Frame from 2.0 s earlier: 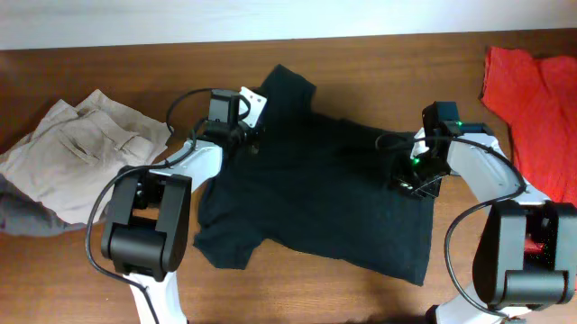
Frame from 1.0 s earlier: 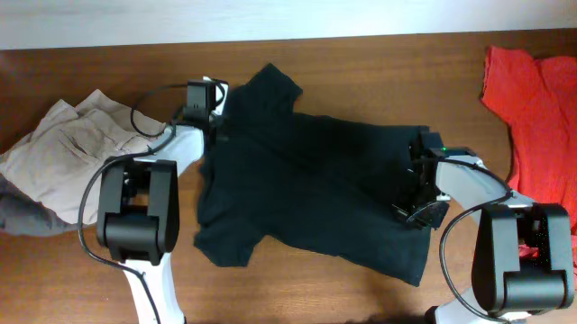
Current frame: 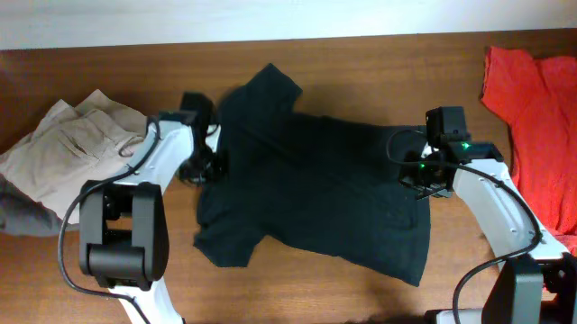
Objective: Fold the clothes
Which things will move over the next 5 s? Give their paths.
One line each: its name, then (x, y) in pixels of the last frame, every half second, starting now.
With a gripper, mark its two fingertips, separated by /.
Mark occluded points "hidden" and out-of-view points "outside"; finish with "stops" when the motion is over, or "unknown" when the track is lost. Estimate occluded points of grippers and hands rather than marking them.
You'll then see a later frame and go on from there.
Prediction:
dark green T-shirt: (303, 181) (295, 182) (291, 183) (296, 183) (297, 188) (294, 183) (290, 174) (286, 166) (283, 165) (284, 166) (296, 170)
robot's left gripper: (214, 180)/(222, 180) (193, 193)/(199, 191) (186, 194)/(192, 191) (184, 195)/(192, 191) (182, 193)/(194, 189) (224, 128)/(232, 130) (248, 139)/(248, 139) (227, 102)/(227, 102) (209, 99)/(222, 102) (186, 85)/(210, 91) (170, 81)/(199, 87)
robot's right gripper: (404, 177)/(420, 183) (406, 181)/(419, 186) (402, 198)/(409, 200) (422, 218)/(423, 218) (427, 215)/(440, 221) (417, 181)/(437, 190) (410, 175)/(430, 183) (410, 176)/(427, 182) (388, 186)/(403, 190) (378, 236)/(385, 238) (406, 250)/(406, 250)

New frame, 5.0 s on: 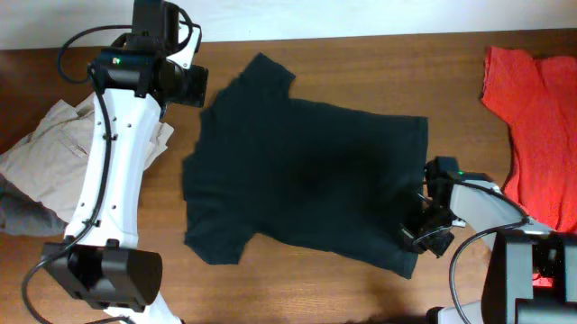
dark green T-shirt: (296, 170) (303, 172) (303, 172) (303, 172) (299, 170) (290, 166) (281, 162) stops
robot's left gripper: (170, 81)/(199, 87) (164, 78)/(205, 86) (202, 79)/(212, 81) (236, 98)/(237, 99) (237, 101)/(237, 101) (202, 99)/(202, 99) (179, 112)/(198, 112) (150, 102)/(174, 101) (128, 111)/(154, 110) (141, 164)/(169, 161) (174, 232)/(206, 223)
robot's right gripper: (406, 250)/(406, 250) (409, 234)/(427, 249) (418, 171)/(432, 180) (411, 151)/(413, 152) (407, 151)/(409, 152) (408, 144)/(412, 146) (395, 150)/(408, 157) (403, 165)/(418, 171) (408, 189)/(432, 193) (402, 199)/(427, 206) (395, 207)/(424, 211)

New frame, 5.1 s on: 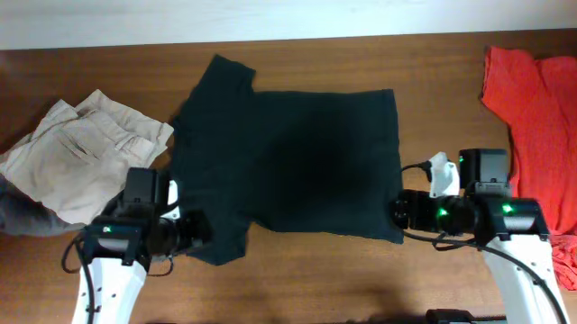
robot's left gripper: (178, 241)/(210, 230) (184, 253)/(218, 236) (189, 262)/(222, 242) (196, 270)/(227, 251) (217, 255)/(217, 255) (212, 248)/(224, 239) (207, 270)/(227, 257) (213, 274)/(226, 265) (218, 277)/(223, 274) (225, 258)/(225, 258) (213, 230)/(214, 230)
robot's right gripper: (389, 208)/(419, 212) (382, 217)/(418, 221) (381, 216)/(418, 221) (381, 216)/(419, 221) (381, 217)/(419, 222) (384, 218)/(423, 222) stops

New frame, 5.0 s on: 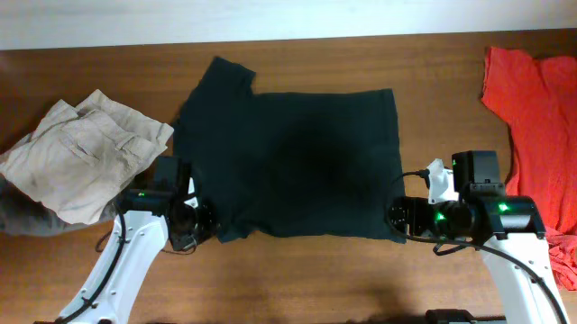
robot's left gripper: (215, 231)/(215, 231) (202, 222)/(215, 214) (202, 236)/(217, 228) (216, 239)/(229, 234) (222, 236)/(222, 236) (225, 205)/(225, 205) (206, 200)/(233, 194) (211, 205)/(217, 204) (218, 221)/(218, 221) (228, 200)/(228, 200) (214, 209)/(216, 209)

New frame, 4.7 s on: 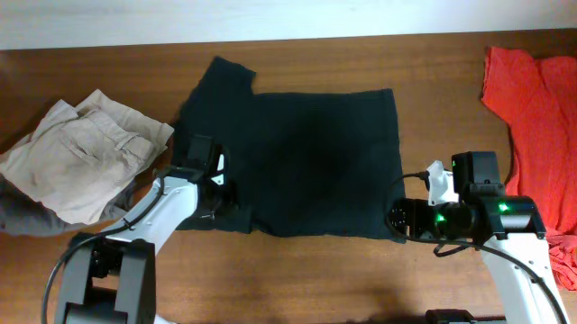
robot's left gripper: (229, 206)/(229, 206) (201, 215)/(204, 214) (193, 220)/(202, 217) (189, 231)/(212, 223) (196, 184)/(229, 168) (187, 196)/(223, 179) (179, 225)/(217, 204) (178, 225)/(217, 203) stops
robot's right gripper: (387, 221)/(426, 225) (386, 221)/(426, 226) (387, 230)/(417, 242) (384, 228)/(418, 237) (380, 200)/(420, 192) (373, 214)/(409, 184) (375, 222)/(402, 193) (360, 225)/(385, 194) (353, 247)/(376, 213) (364, 242)/(386, 214) (379, 231)/(381, 228)

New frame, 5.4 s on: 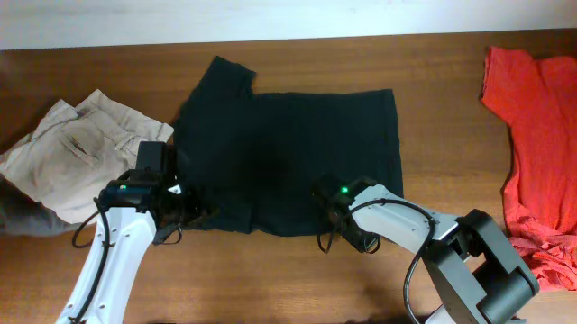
dark green T-shirt: (282, 159) (282, 159) (282, 159) (282, 159) (282, 159) (282, 160) (280, 164) (279, 158) (277, 153) (277, 149) (277, 146)
robot's left gripper: (174, 227)/(213, 205) (200, 256)/(230, 227) (199, 245)/(219, 214) (205, 230)/(216, 214) (204, 226)/(207, 221) (208, 233)/(208, 233) (202, 227)/(202, 227) (194, 214)/(194, 214) (194, 208)/(194, 208) (194, 200)/(194, 200) (191, 191)/(191, 191)
robot's right gripper: (377, 231)/(377, 231) (377, 231)/(377, 231) (376, 230)/(376, 230) (376, 230)/(376, 230) (376, 230)/(376, 230) (382, 234)/(383, 234) (379, 215)/(379, 215) (380, 206)/(380, 206) (383, 187)/(383, 187) (375, 178)/(375, 178) (378, 172)/(379, 172)

